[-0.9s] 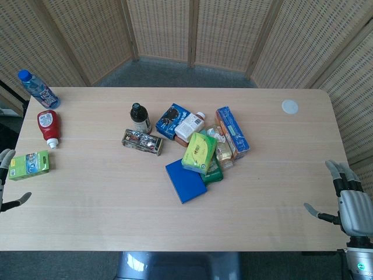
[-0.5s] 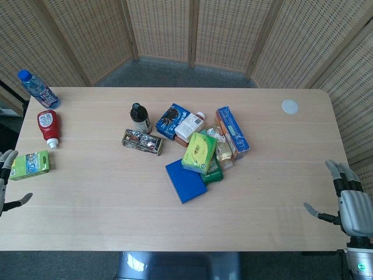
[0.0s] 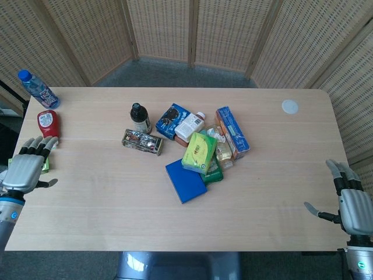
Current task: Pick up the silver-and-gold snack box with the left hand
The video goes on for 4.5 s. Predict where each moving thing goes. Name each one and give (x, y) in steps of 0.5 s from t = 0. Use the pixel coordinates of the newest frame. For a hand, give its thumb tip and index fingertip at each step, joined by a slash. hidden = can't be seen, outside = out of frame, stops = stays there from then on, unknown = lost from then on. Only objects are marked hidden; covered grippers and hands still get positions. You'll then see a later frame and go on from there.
silver-and-gold snack box: (142, 142) (142, 142) (142, 142) (142, 142) (142, 142) (142, 142) (142, 143) (136, 146) (140, 133) (144, 122)
left robot hand: (57, 180)/(57, 138) (99, 169)/(109, 131) (127, 173)/(143, 138) (139, 165)/(153, 132) (143, 160)/(157, 133) (143, 157)/(155, 134) (143, 155)/(155, 136) (141, 156)/(153, 143) (143, 146)/(160, 129) (146, 138)/(166, 117)
right robot hand: (305, 203)/(327, 160) (306, 202)/(328, 159) (306, 202)/(328, 160) (307, 202)/(330, 160) (309, 201)/(333, 159) (309, 201)/(333, 159) (310, 201)/(334, 159) stops

